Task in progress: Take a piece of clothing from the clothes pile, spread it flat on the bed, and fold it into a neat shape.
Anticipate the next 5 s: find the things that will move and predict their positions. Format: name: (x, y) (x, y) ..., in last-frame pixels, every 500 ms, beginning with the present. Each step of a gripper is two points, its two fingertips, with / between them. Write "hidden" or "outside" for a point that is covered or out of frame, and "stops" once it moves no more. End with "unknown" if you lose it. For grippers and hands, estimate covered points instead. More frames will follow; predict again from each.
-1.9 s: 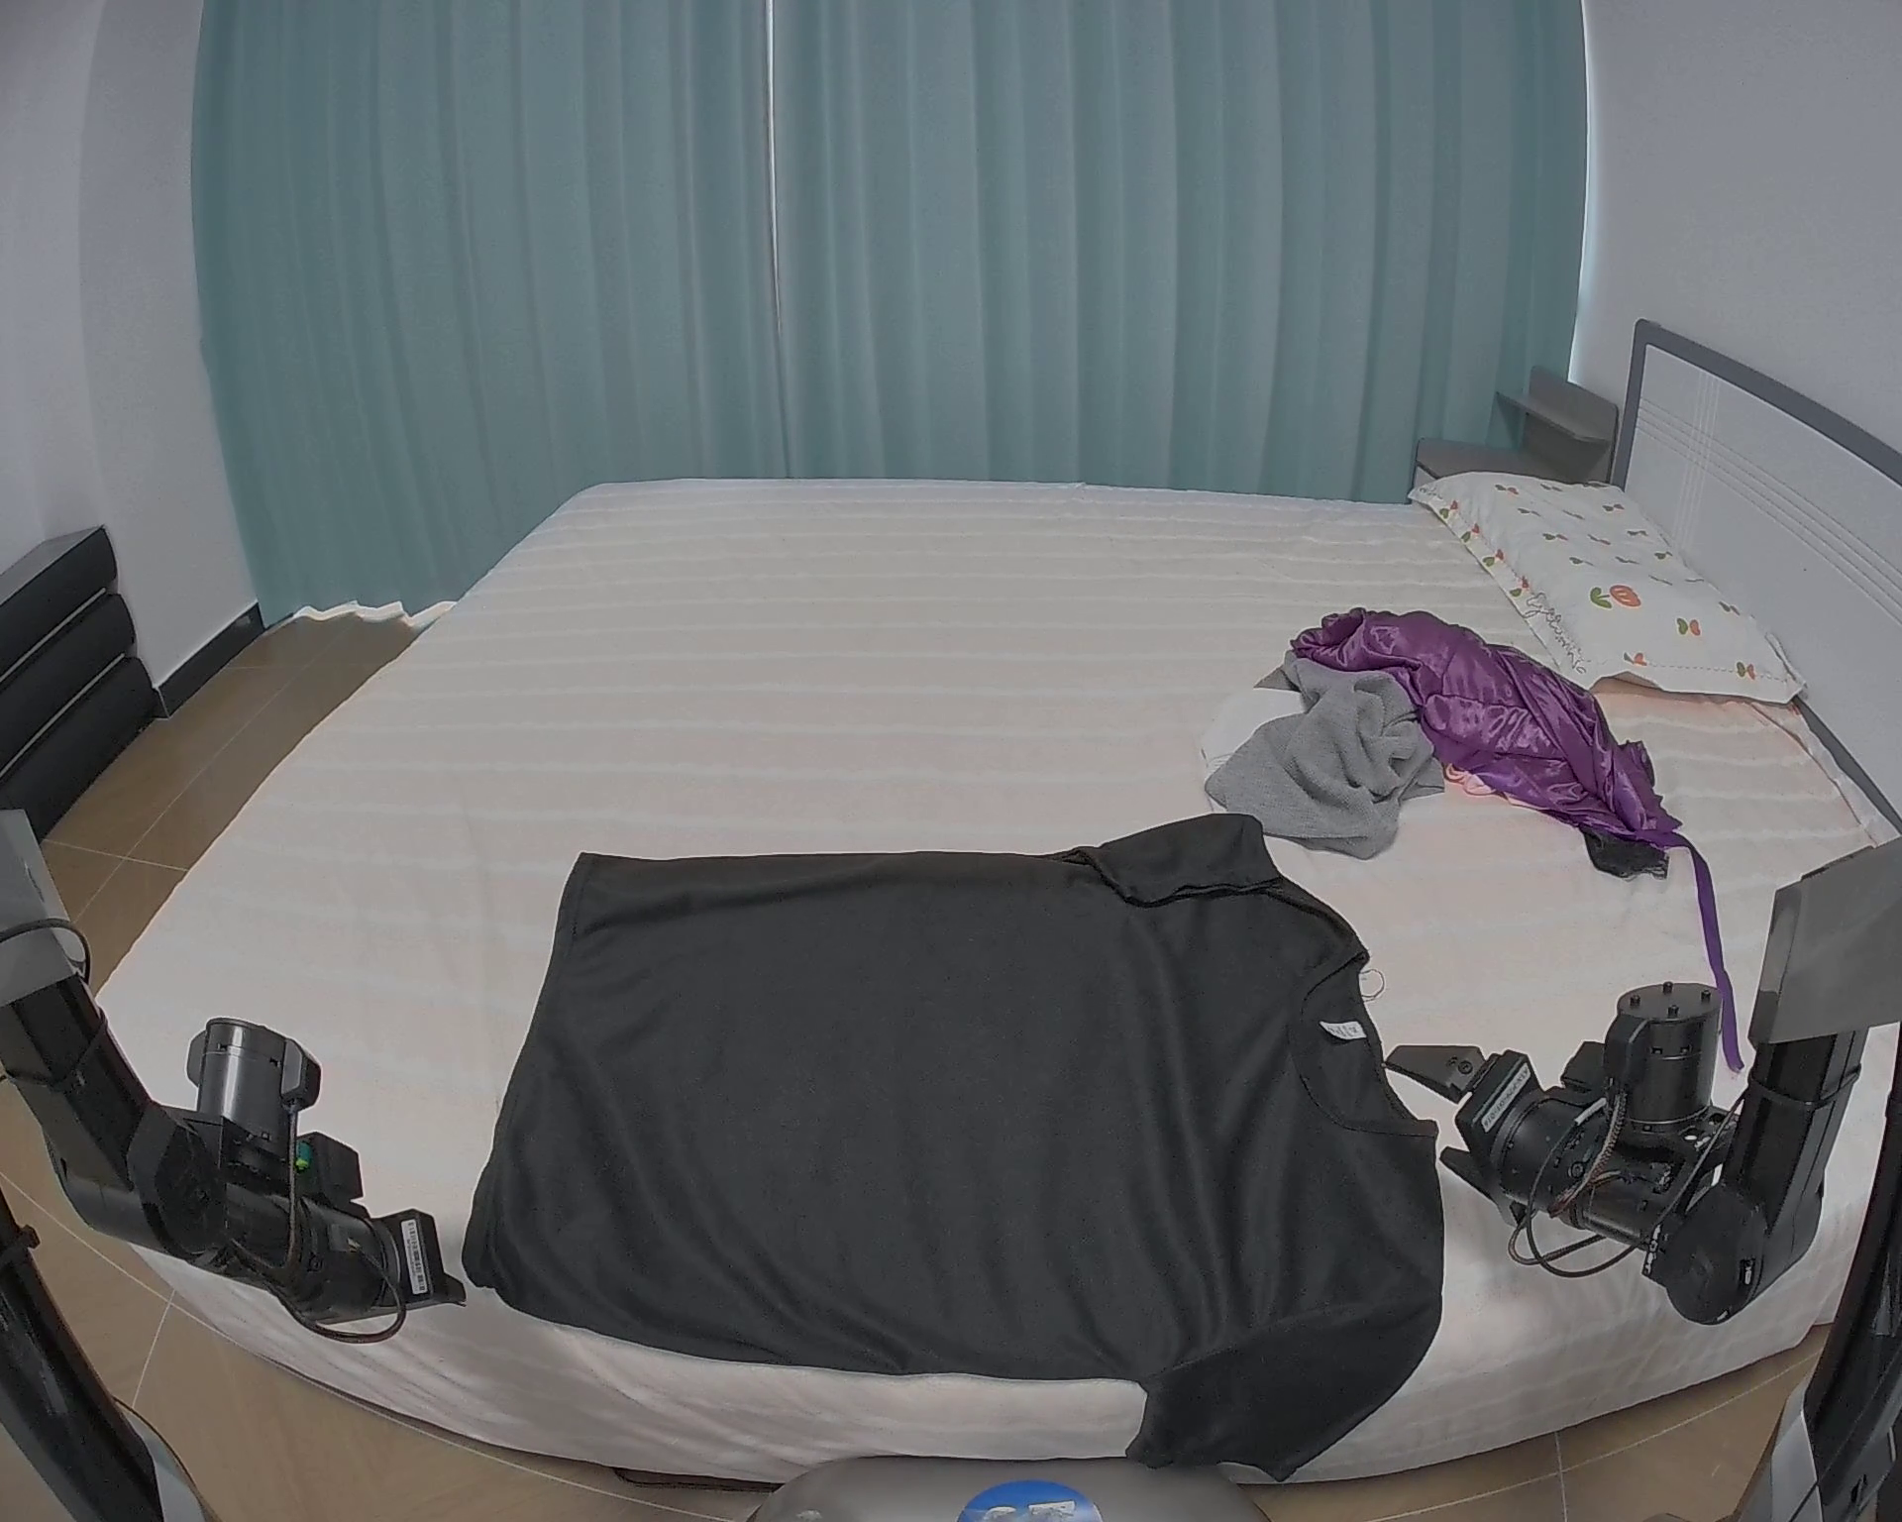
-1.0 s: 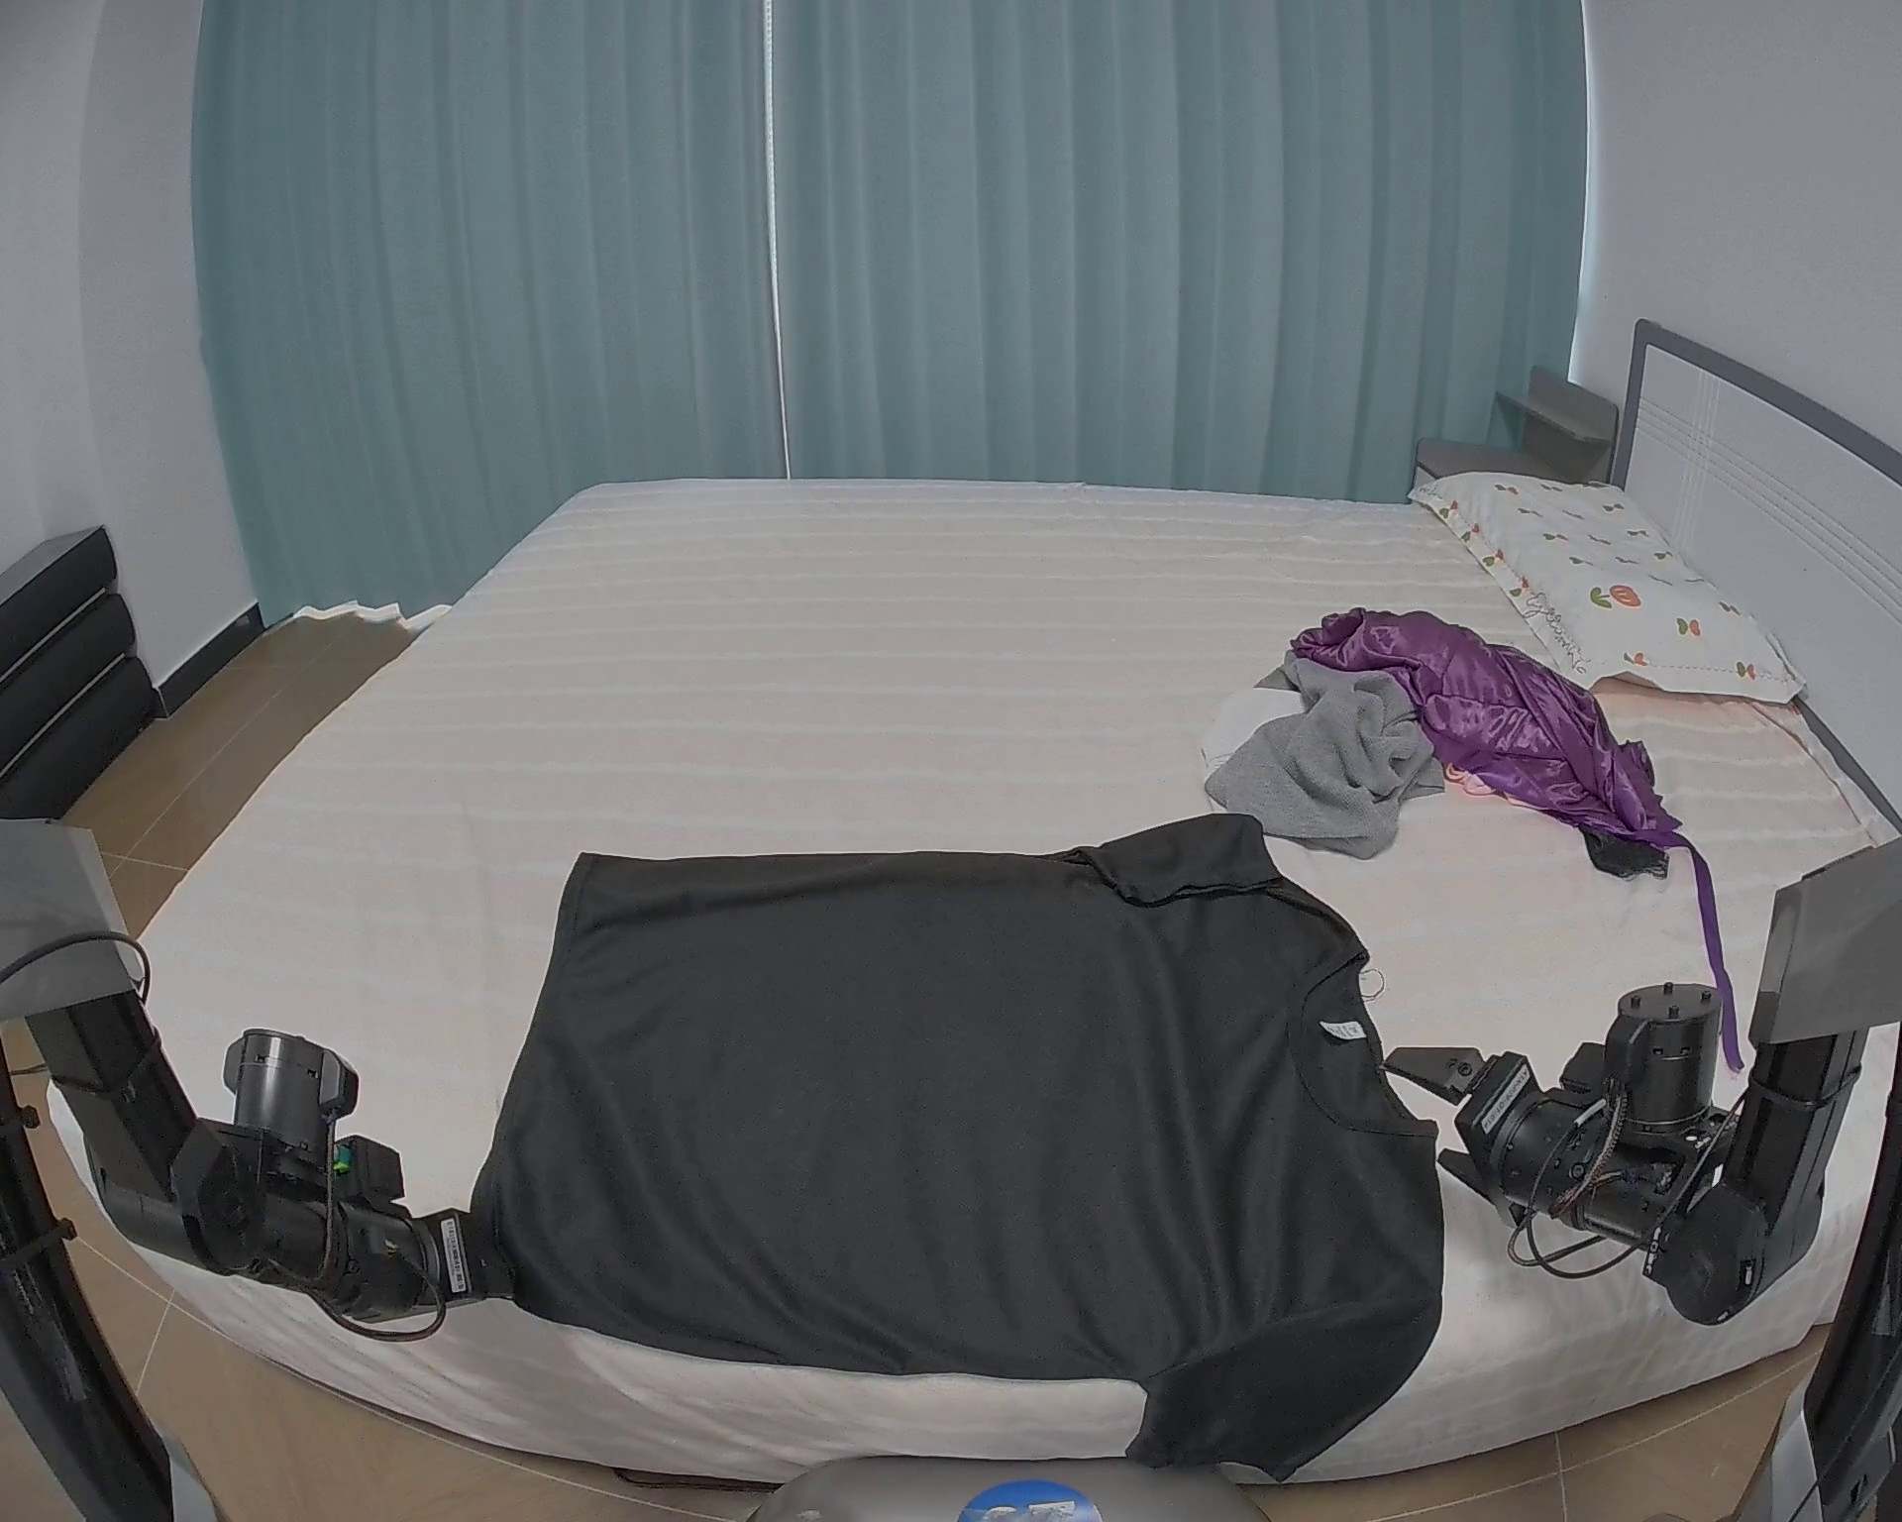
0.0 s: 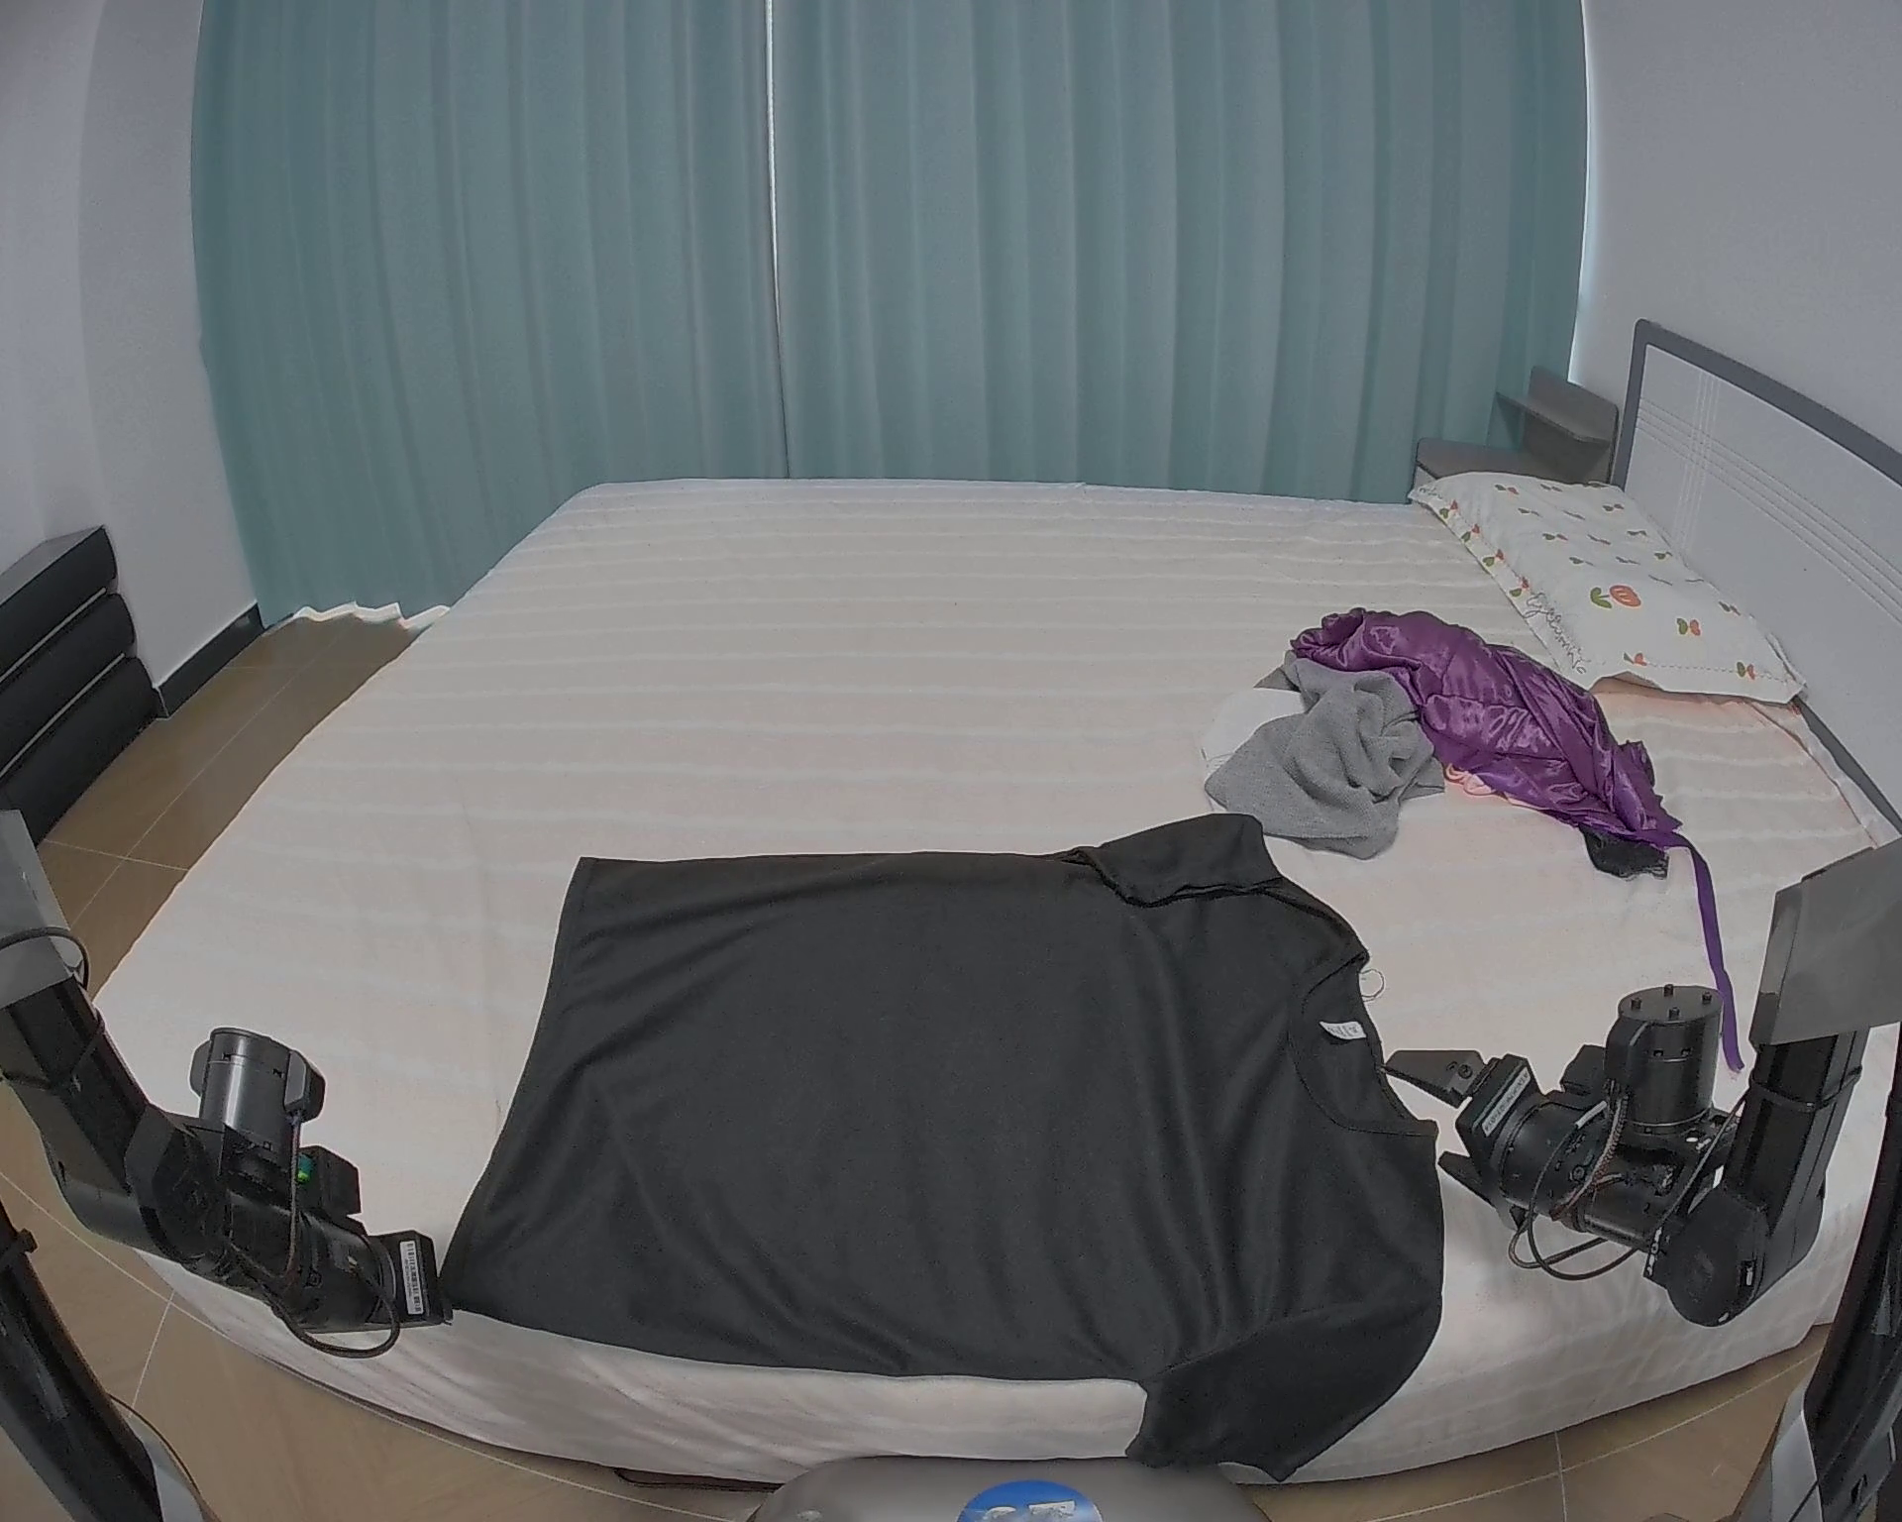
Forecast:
black T-shirt: (975, 1118) (975, 1118) (975, 1118) (977, 1120) (978, 1121) (978, 1121) (978, 1121) (1002, 1118) (1021, 1120) (1028, 1127) (1030, 1167)
robot's left gripper: (442, 1308)/(448, 1307) (437, 1314)/(443, 1313) (439, 1318)/(446, 1317) (441, 1320)/(447, 1320) (445, 1324)/(451, 1324) (403, 1302)/(510, 1282) (380, 1216)/(479, 1175) (374, 1195)/(469, 1143) (395, 1201)/(487, 1140) (420, 1183)/(507, 1108) (426, 1185)/(513, 1109)
robot's right gripper: (1394, 1065)/(1446, 1158) (1395, 1097)/(1458, 1177) (1376, 1192)/(1453, 1247) (1440, 1259)/(1445, 1260) (1448, 1269)/(1453, 1271) (1409, 1192)/(1491, 1233) (1446, 1123)/(1518, 1180) stops

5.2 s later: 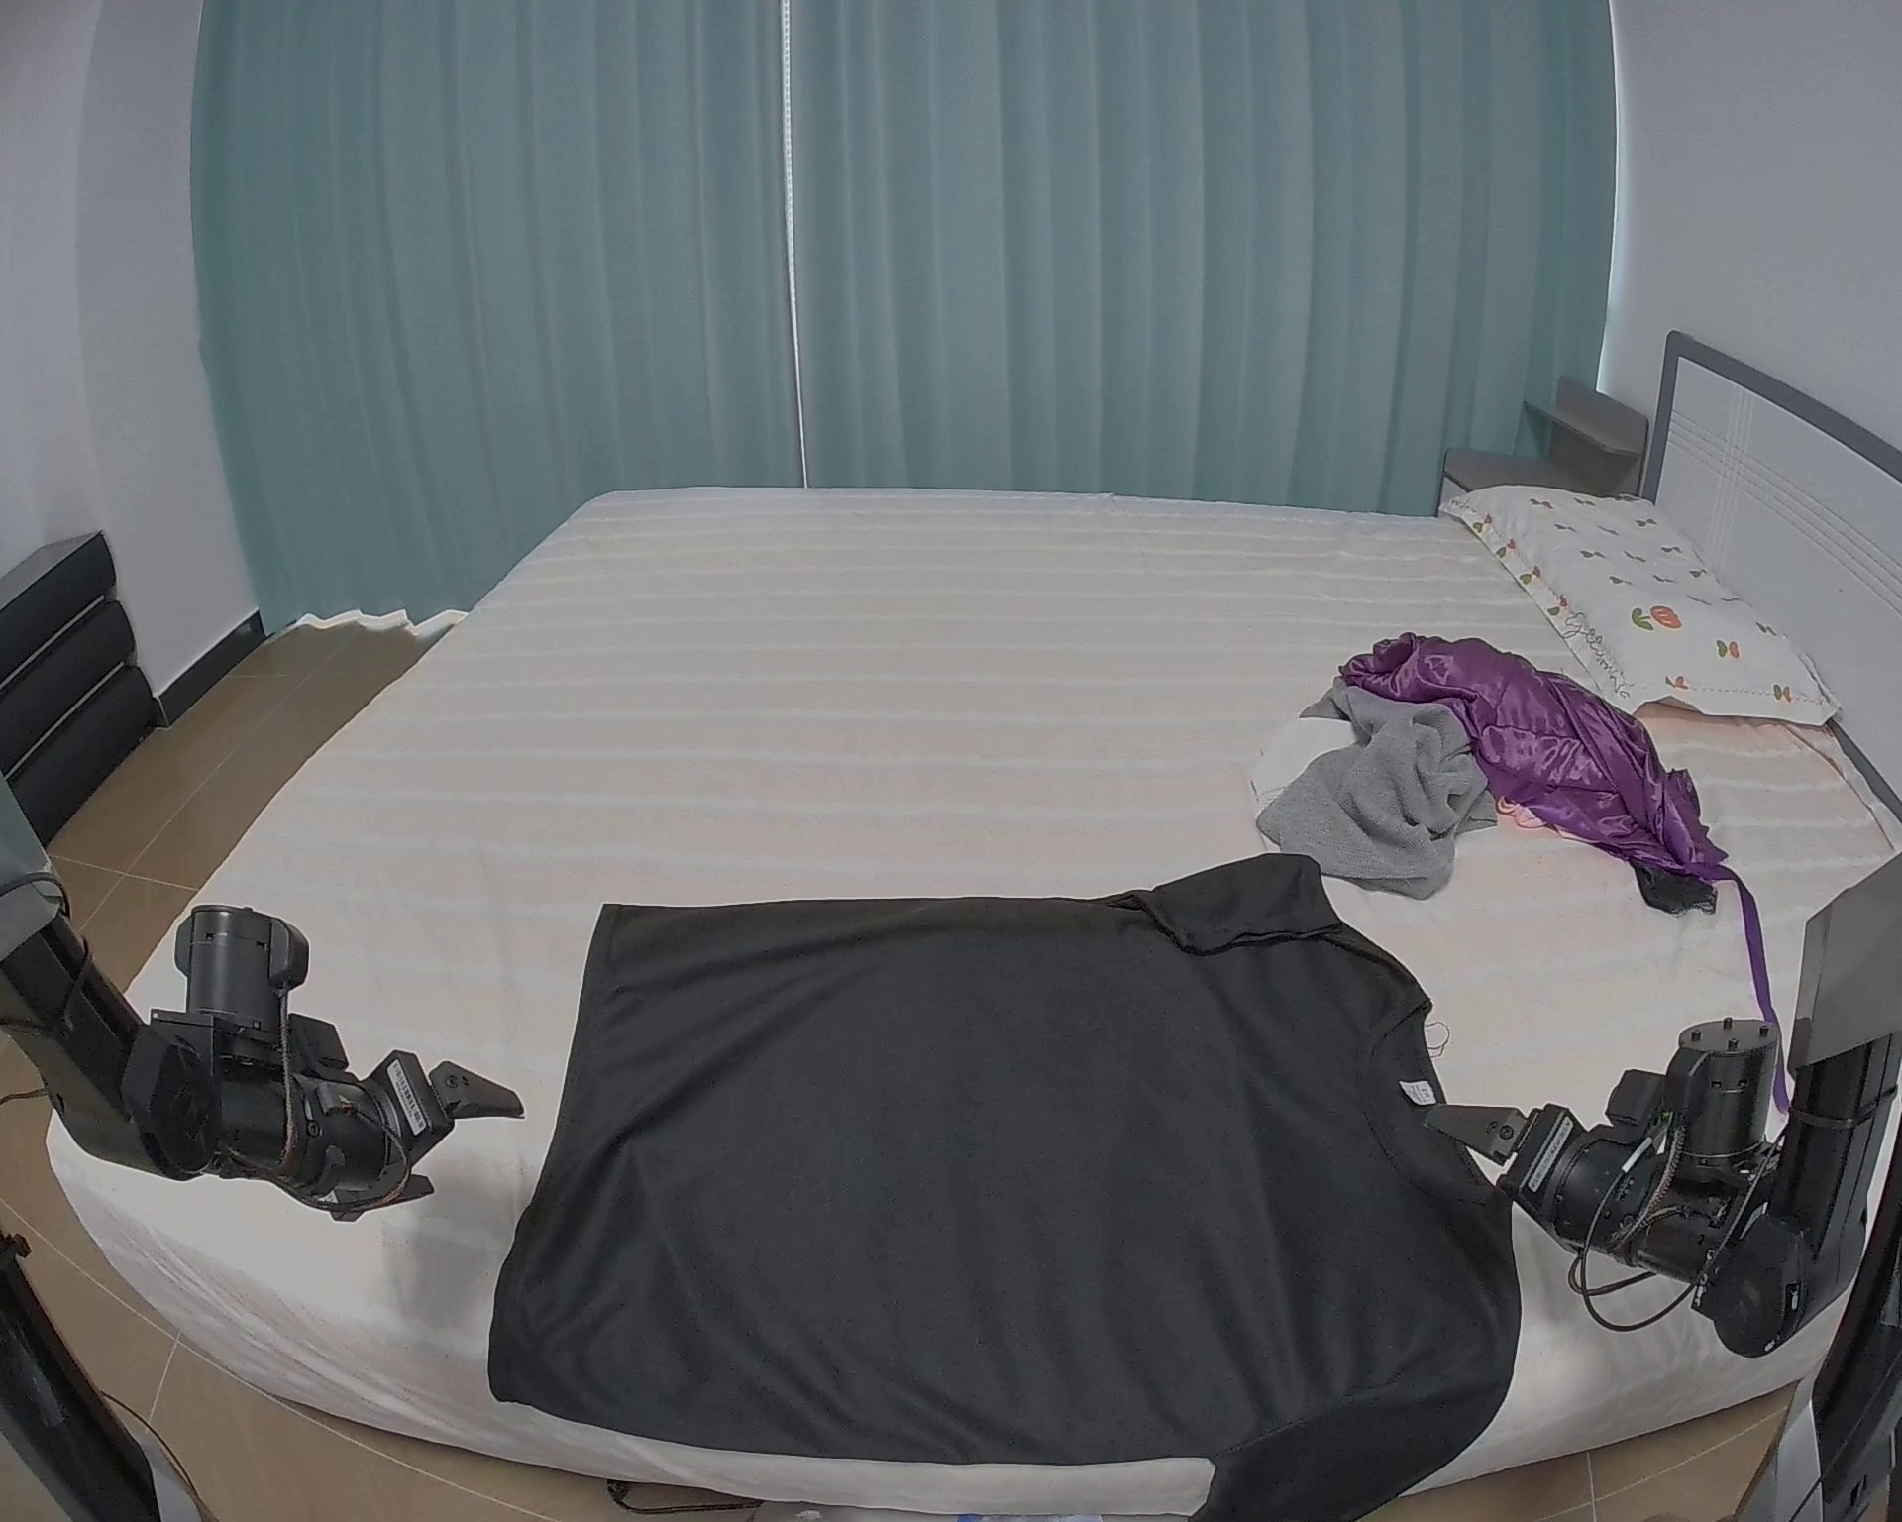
robot's left gripper: (430, 1182)/(518, 1106) (496, 1015)/(578, 928) (567, 945)/(642, 870) (615, 921)/(637, 900) (600, 866)/(604, 862) (600, 857)/(604, 853) (605, 874)/(609, 870) (608, 884)/(612, 880) stops
robot's right gripper: (1436, 1118)/(1503, 1182) (1428, 1101)/(1489, 1175) (1420, 1097)/(1479, 1174) (1416, 1089)/(1473, 1167) (1359, 1006)/(1413, 1087) (1252, 903)/(1316, 988) (1184, 876)/(1254, 958) (1198, 767)/(1252, 852) (1286, 716)/(1343, 791) (1320, 840)/(1391, 894) (1276, 861)/(1356, 903)

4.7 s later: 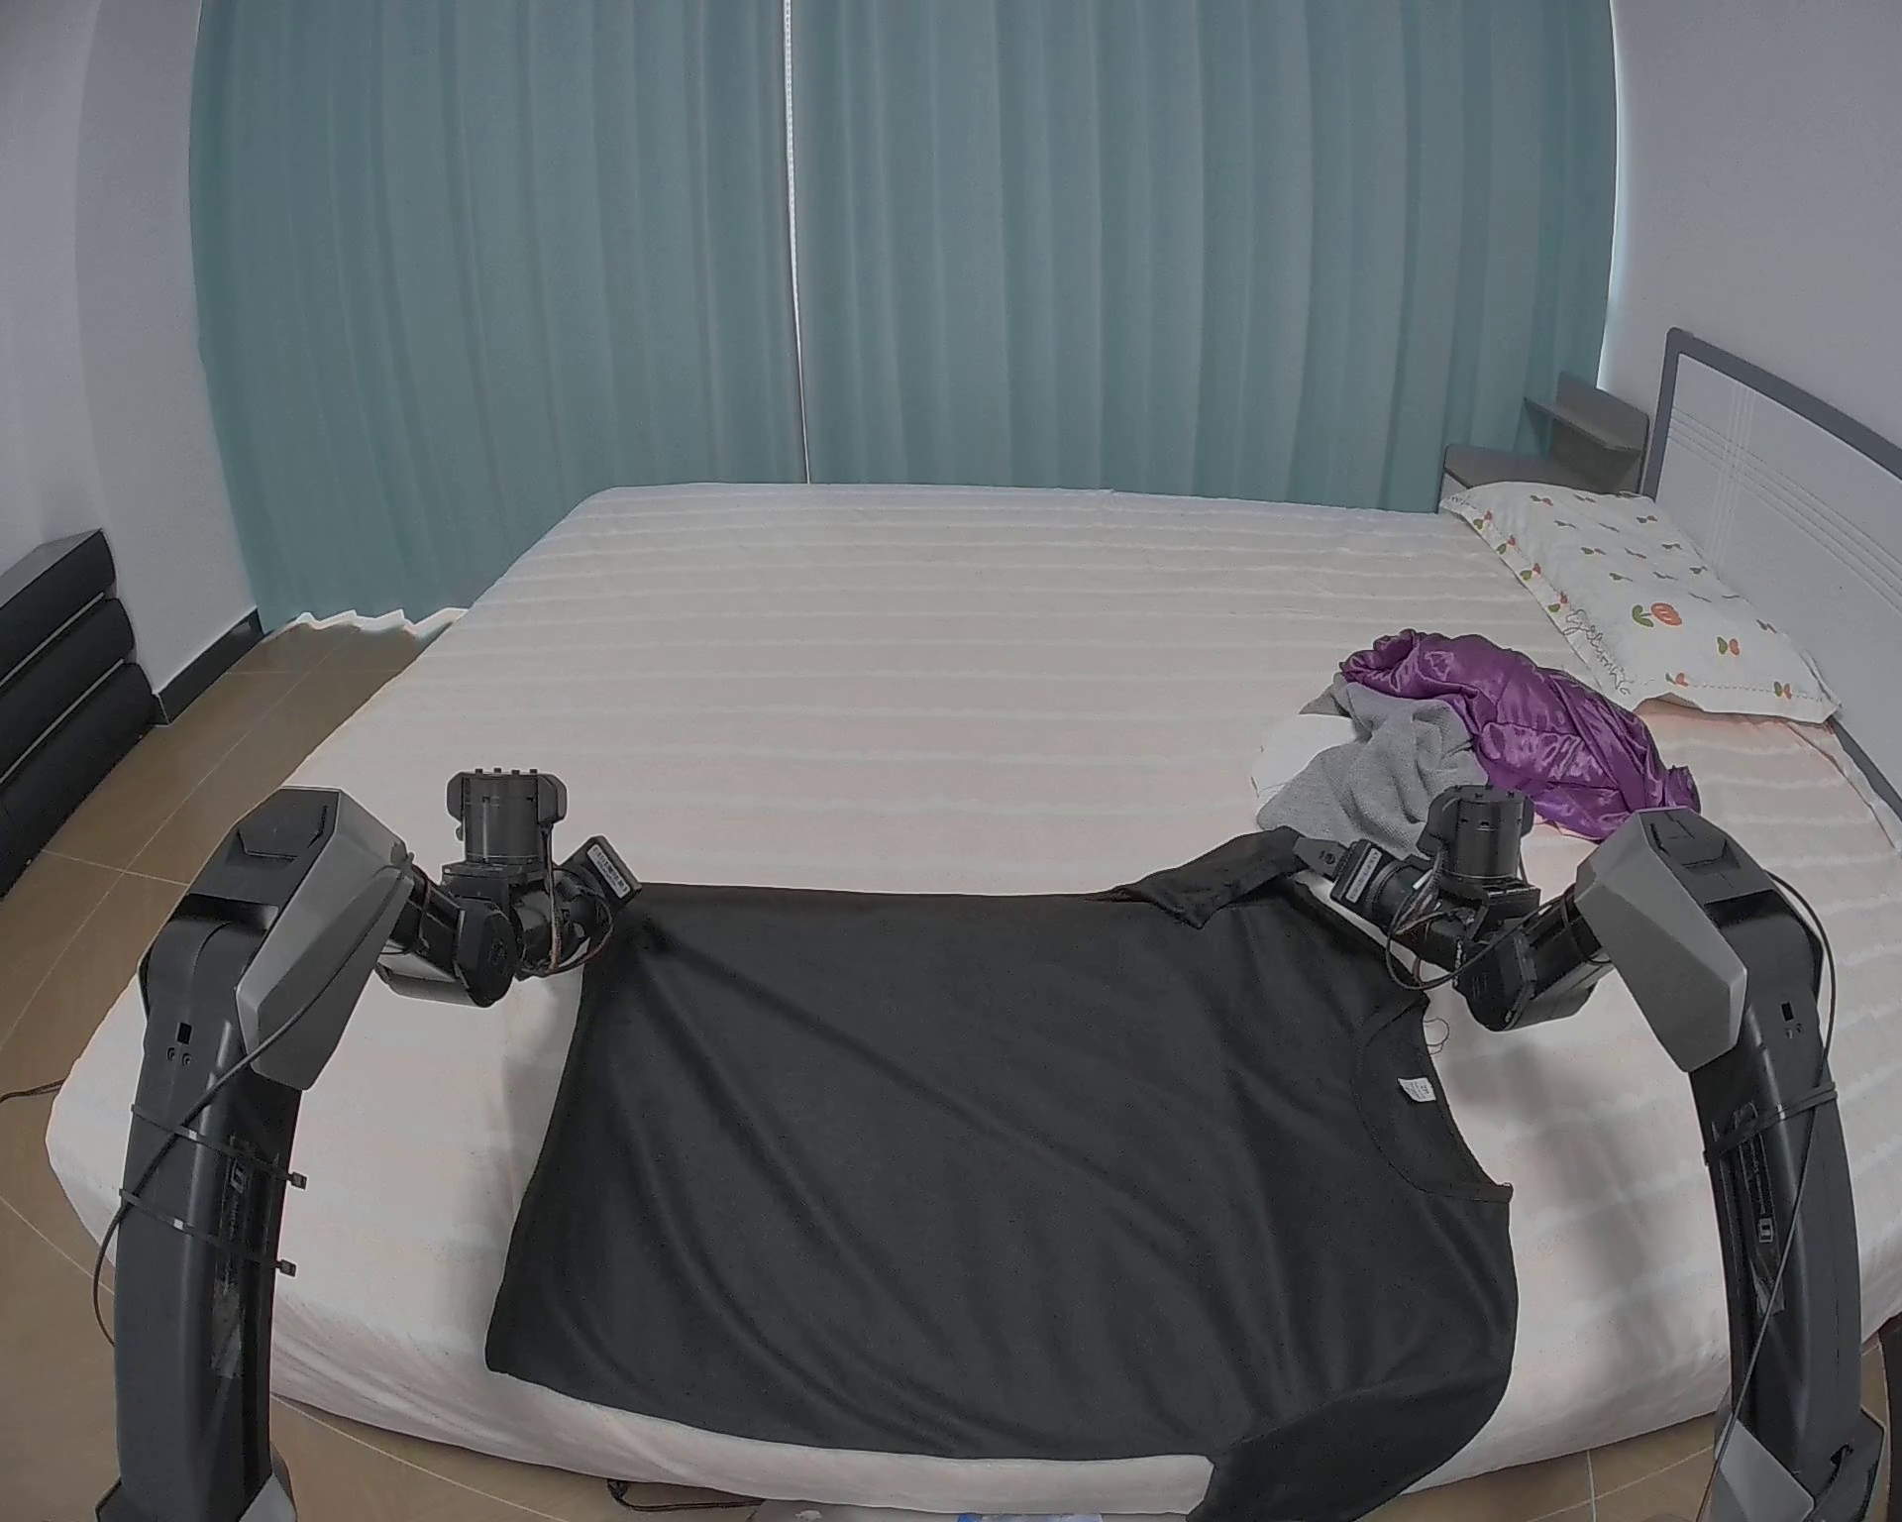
black T-shirt: (1031, 1174) (1031, 1174) (1031, 1171) (1031, 1127) (1029, 1131) (1027, 1135) (1025, 1138) (1025, 1138) (1025, 1138) (1024, 1118) (1023, 1090)
robot's left gripper: (606, 891)/(610, 887) (608, 889)/(612, 885) (609, 885)/(613, 882) (593, 851)/(598, 848) (594, 842)/(598, 839) (609, 862)/(613, 858) (607, 883)/(641, 853) (571, 902)/(648, 832) (534, 922)/(608, 838) (506, 1065)/(577, 964) (493, 1181)/(567, 1086)
robot's right gripper: (1303, 850)/(1380, 898) (1271, 876)/(1353, 914) (1326, 863)/(1331, 865) (1348, 752)/(1353, 756) (1354, 748)/(1359, 751) (1344, 798)/(1349, 801) (1326, 823)/(1347, 836) (1327, 776)/(1398, 836) (1355, 866)/(1419, 943) (1407, 1016)/(1461, 1107) (1440, 1088)/(1481, 1188)

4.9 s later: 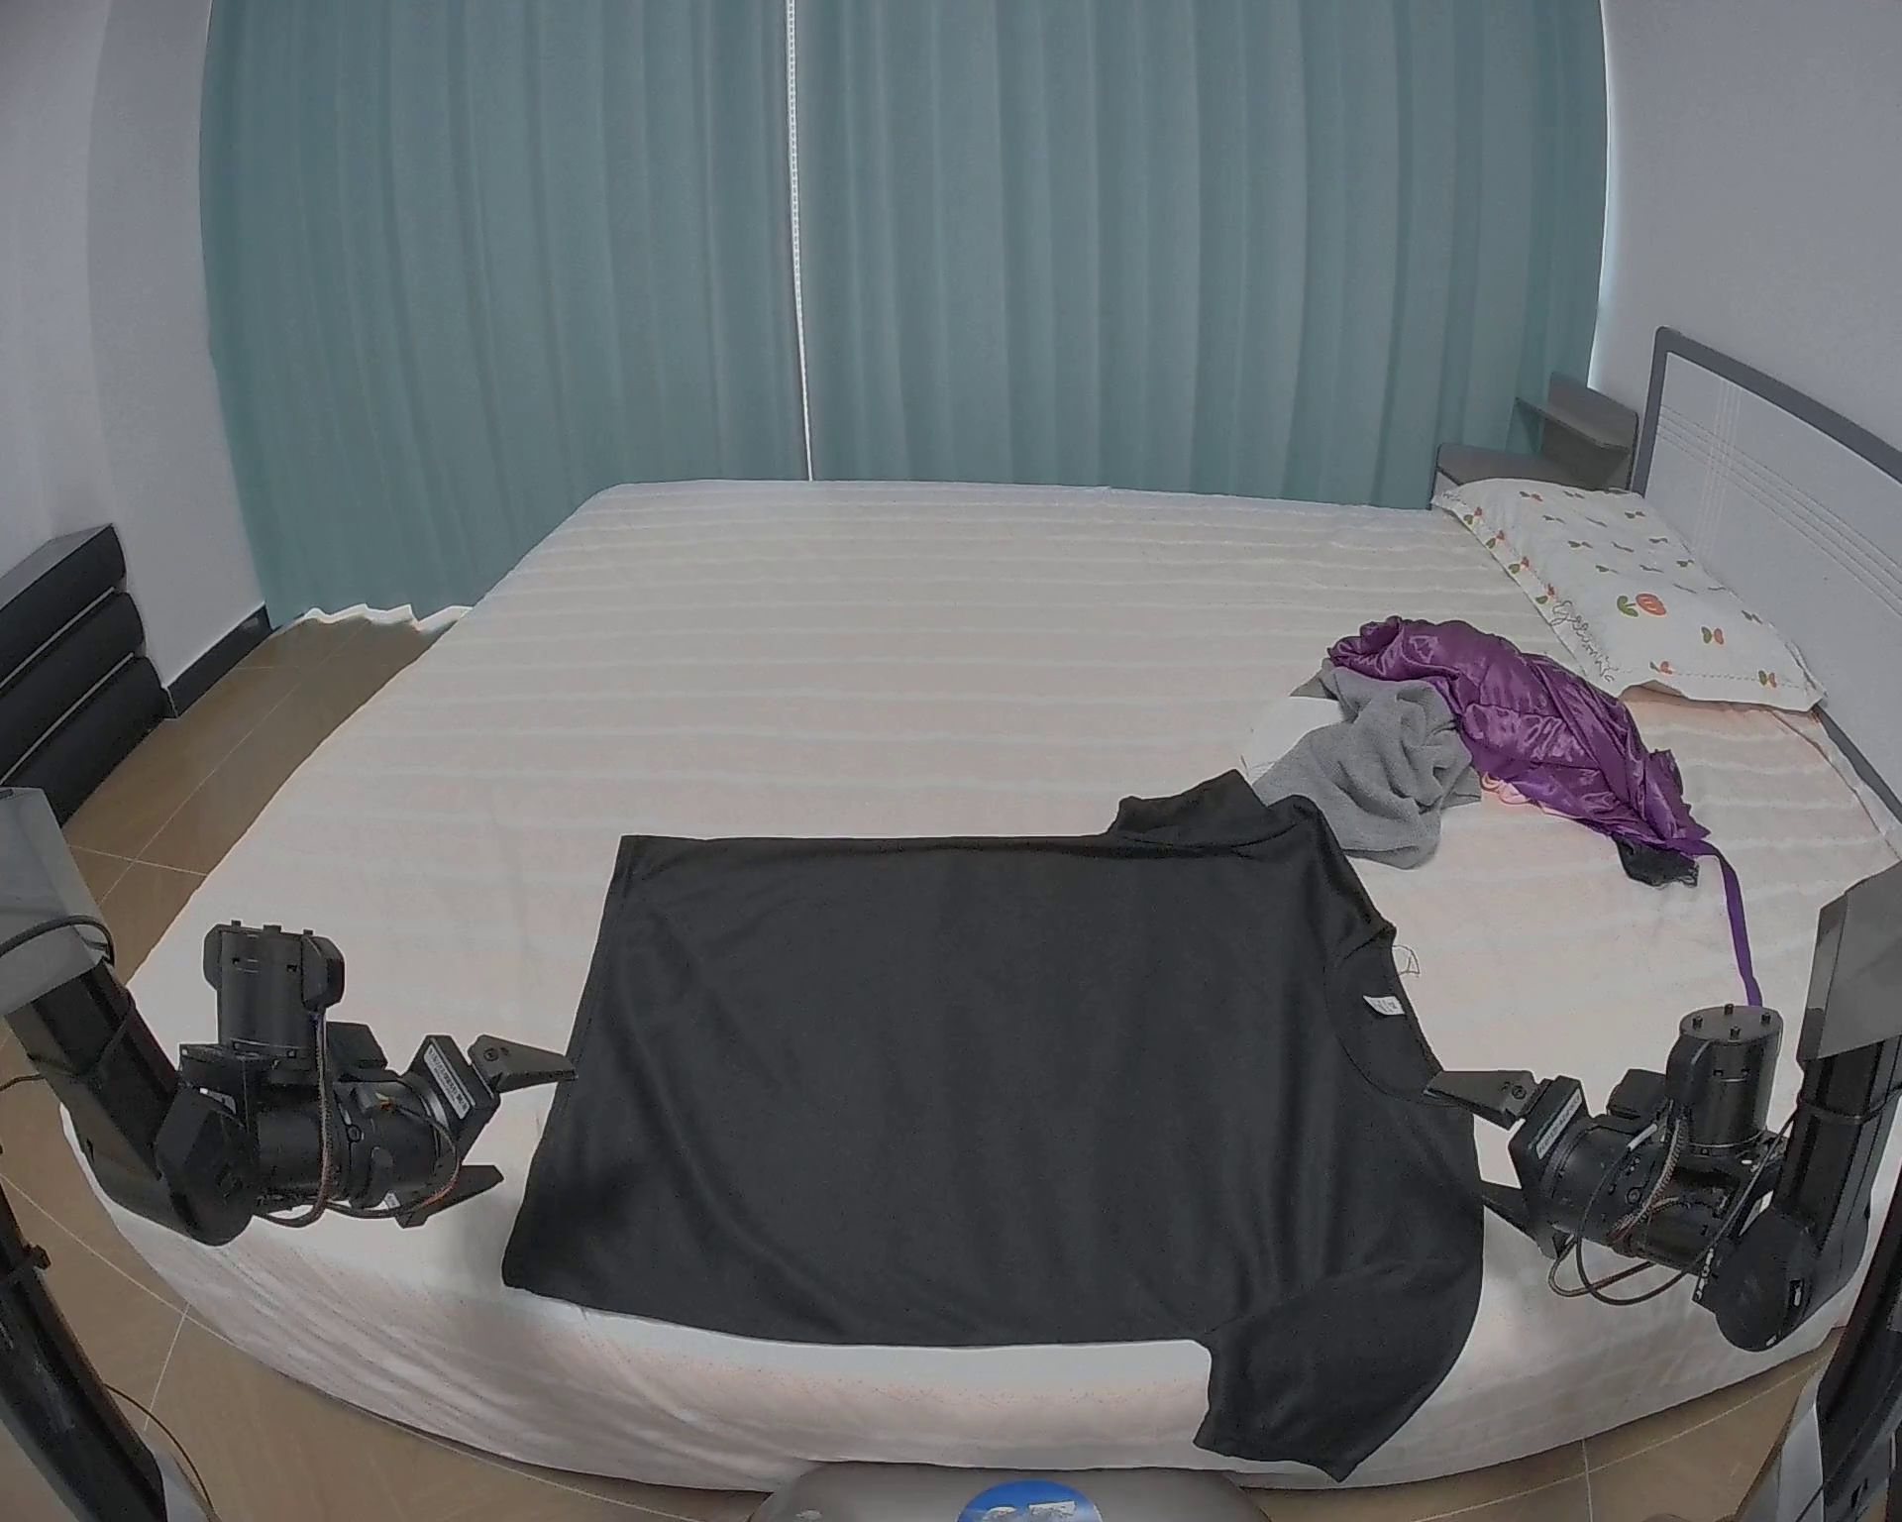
robot's left gripper: (496, 1166)/(565, 1065) (503, 1229)/(593, 1162) (512, 1264)/(611, 1211) (527, 1281)/(629, 1232) (521, 1276)/(620, 1218) (521, 1249)/(615, 1180) (556, 1245)/(563, 1240) (535, 1233)/(540, 1229) stops
robot's right gripper: (1437, 1086)/(1479, 1185) (1439, 1093)/(1481, 1193) (1435, 1099)/(1476, 1198) (1432, 1106)/(1474, 1204) (1432, 1107)/(1474, 1205) (1431, 1108)/(1474, 1206) (1430, 1109)/(1473, 1207) (1419, 1136)/(1470, 1226) (1424, 1156)/(1488, 1232) (1430, 1181)/(1498, 1251) (1456, 1172)/(1460, 1176)

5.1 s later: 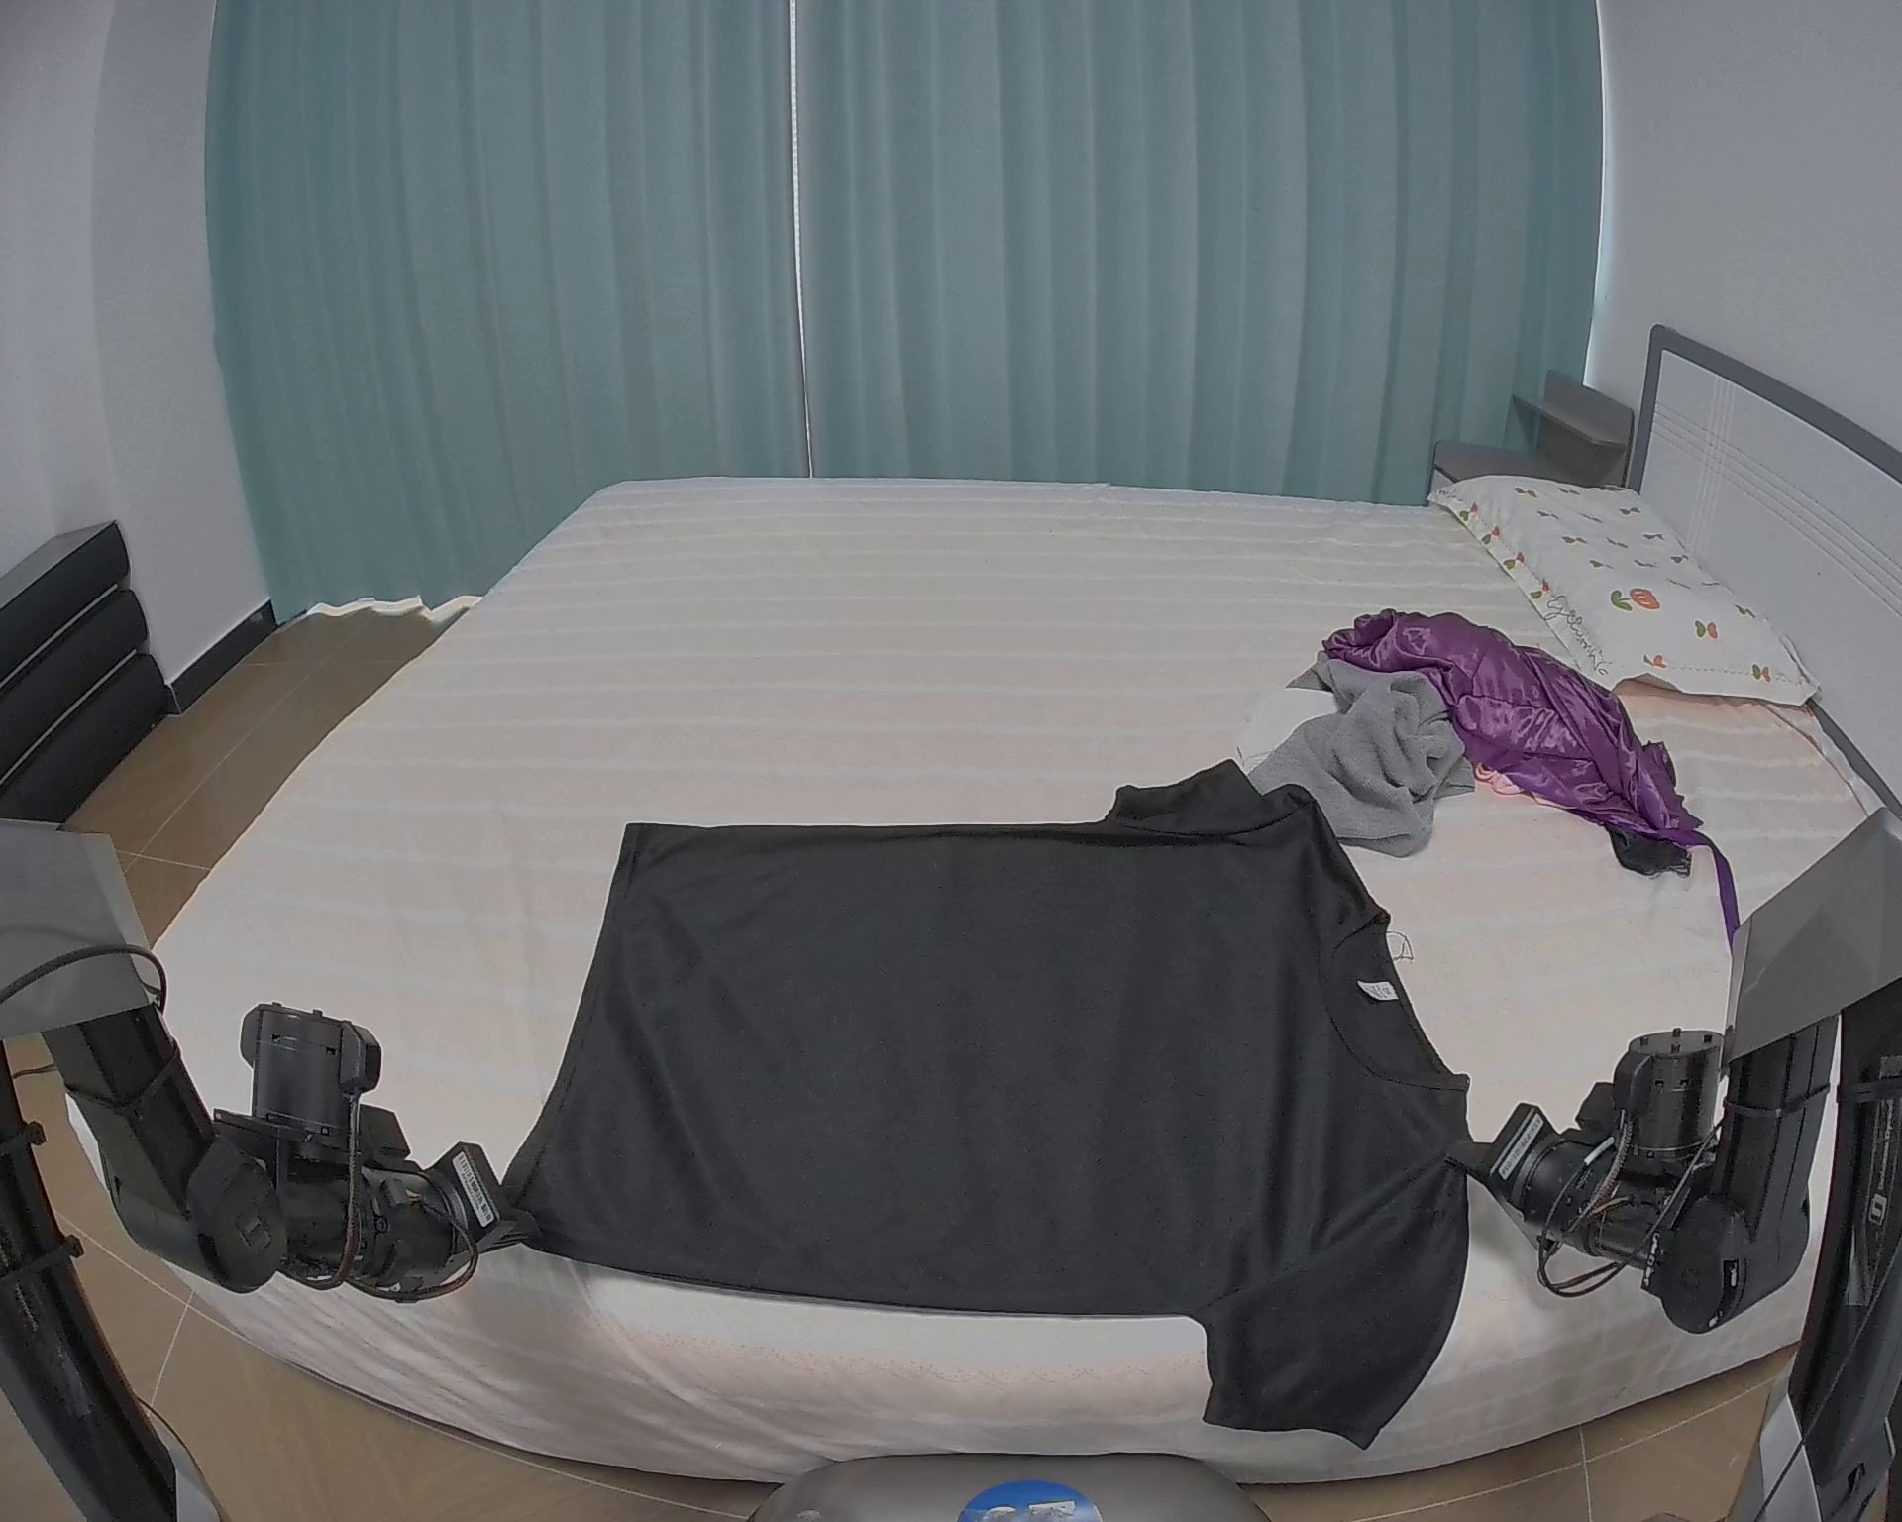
black T-shirt: (1022, 1067) (1019, 1055) (1019, 1055) (1019, 1055) (1019, 1055) (1019, 1053) (1021, 1056) (1026, 1066) (1030, 1085) (1032, 1110) (1035, 1133)
robot's left gripper: (526, 1226)/(532, 1223) (524, 1225)/(529, 1221) (524, 1226)/(529, 1222) (521, 1223)/(526, 1219) (520, 1223)/(526, 1218) (519, 1225)/(524, 1221) (513, 1225)/(519, 1221) (506, 1242)/(512, 1238) (498, 1272)/(504, 1269) (490, 1297)/(496, 1295) (478, 1338)/(485, 1336)
robot's right gripper: (1456, 1154)/(1459, 1158) (1445, 1093)/(1448, 1097) (1429, 1082)/(1487, 1154) (1394, 1205)/(1459, 1252) (1368, 1221)/(1434, 1266) (1421, 1243)/(1424, 1245) (1459, 1257)/(1462, 1259) (1490, 1277)/(1494, 1279) (1518, 1303)/(1522, 1305) (1538, 1328)/(1542, 1329) (1552, 1358)/(1557, 1358)

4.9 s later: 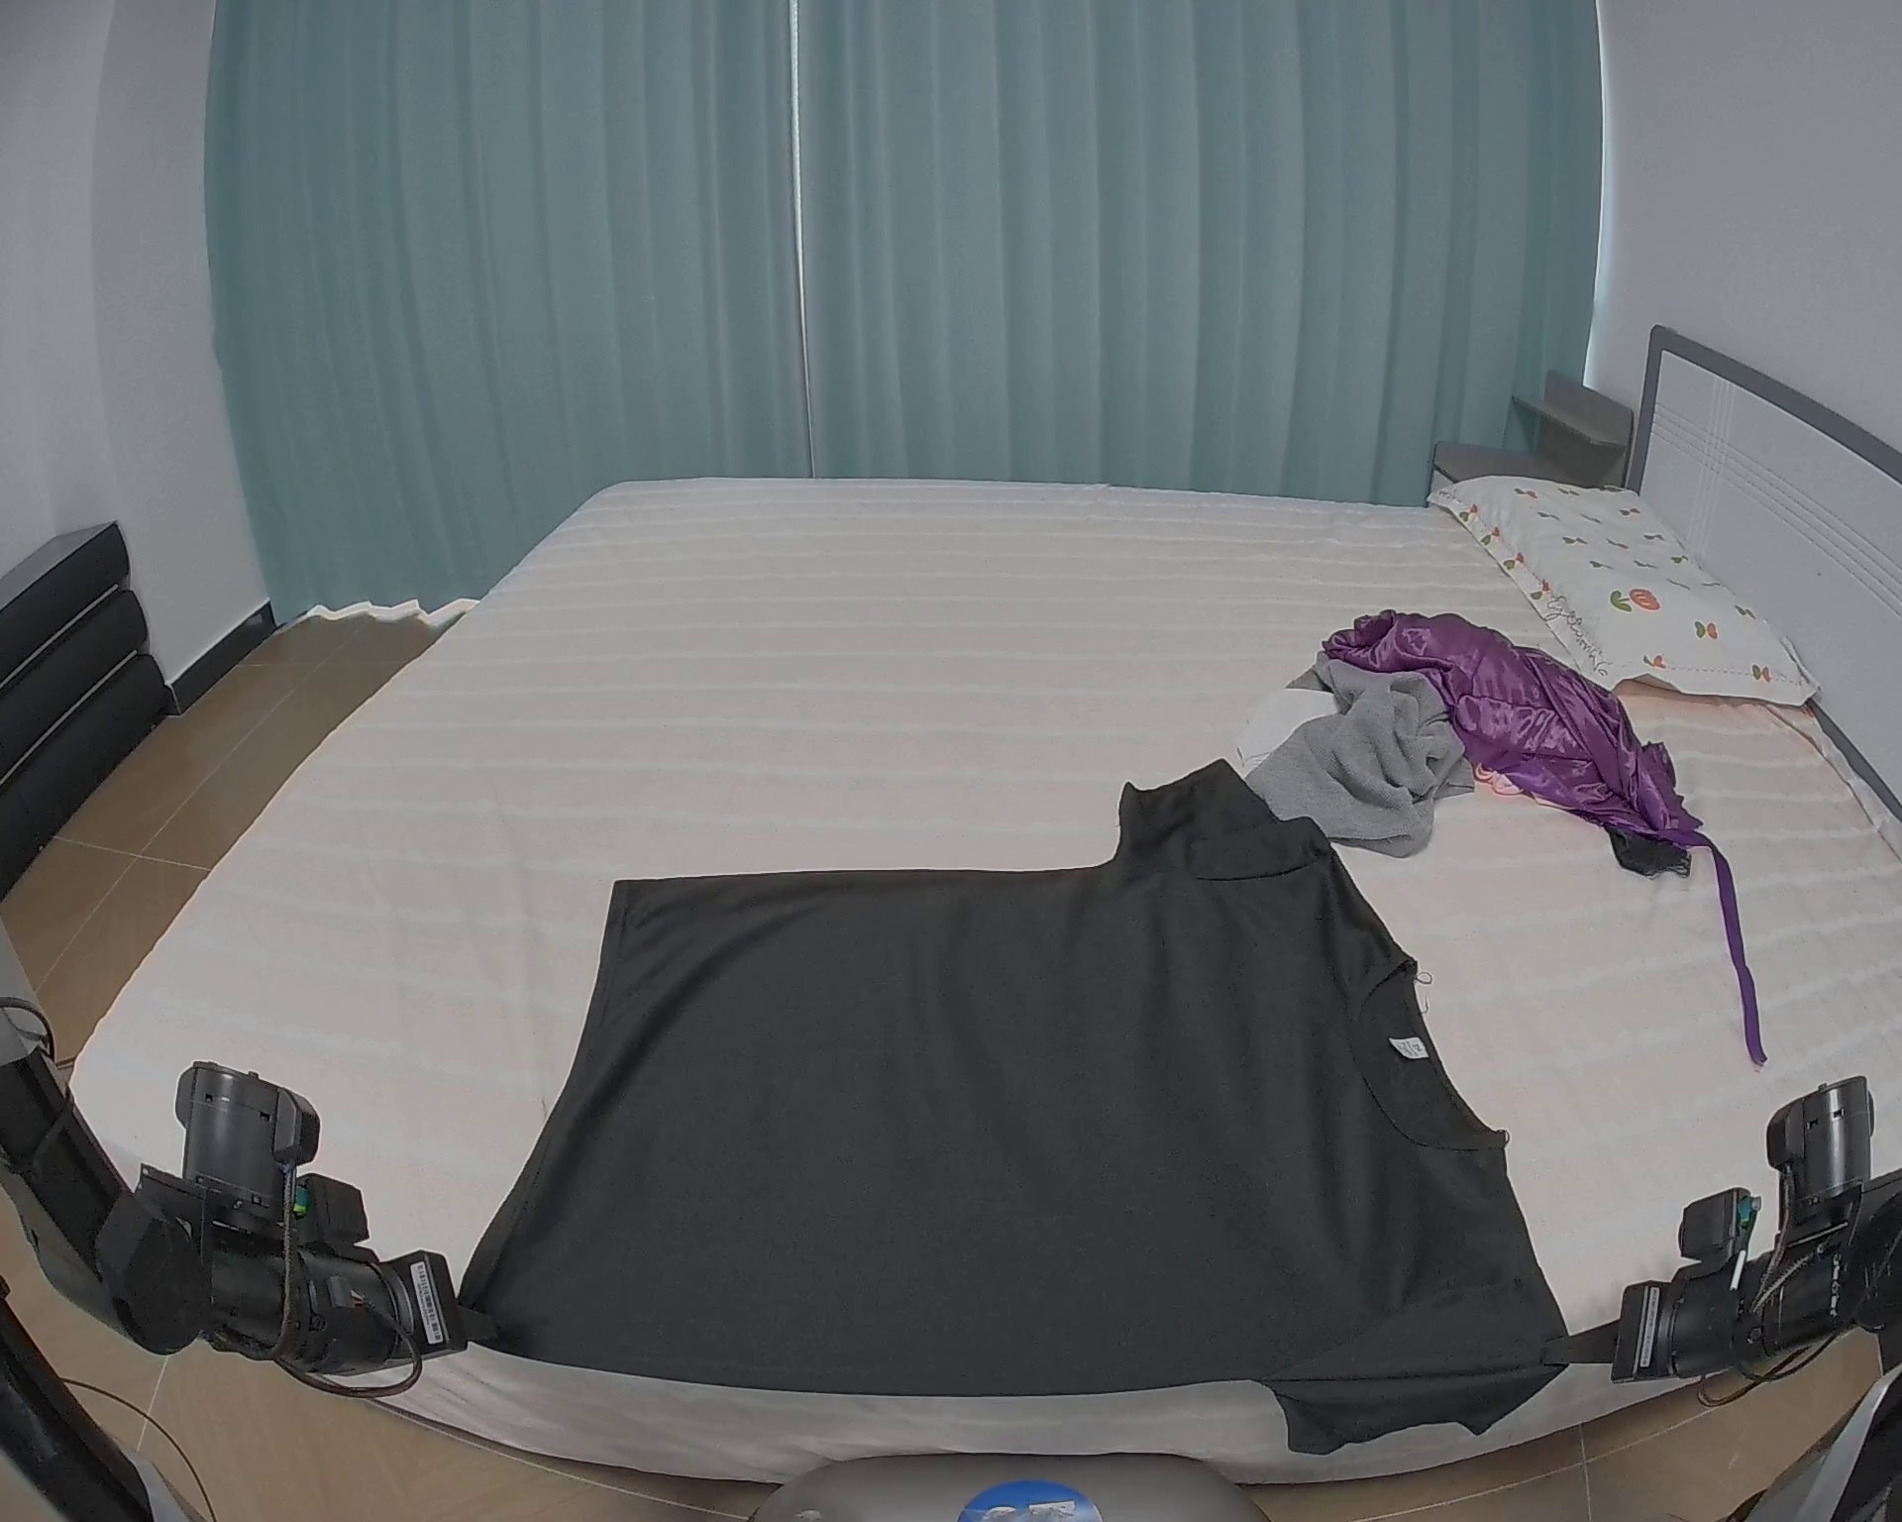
black T-shirt: (1034, 1130) (1038, 1148) (1040, 1138) (1039, 1098) (1037, 1085) stops
robot's left gripper: (481, 1325)/(488, 1323) (469, 1361)/(476, 1360) (463, 1322)/(470, 1321) (467, 1182)/(474, 1179) (490, 1160)/(497, 1157) (509, 1151)/(515, 1148) (533, 1141)/(539, 1138) (558, 1147)/(565, 1143) (541, 1164)/(616, 1119) (511, 1152)/(609, 1073) (500, 1160)/(590, 1061)
robot's right gripper: (1549, 1354)/(1554, 1354) (1568, 1374)/(1573, 1373) (1583, 1343)/(1587, 1342) (1572, 1197)/(1576, 1198) (1545, 1132)/(1549, 1134) (1525, 1120)/(1529, 1123) (1497, 1101)/(1500, 1103) (1470, 1106)/(1474, 1108) (1447, 1112)/(1472, 1127) (1442, 1099)/(1511, 1150) (1481, 1068)/(1527, 1139)

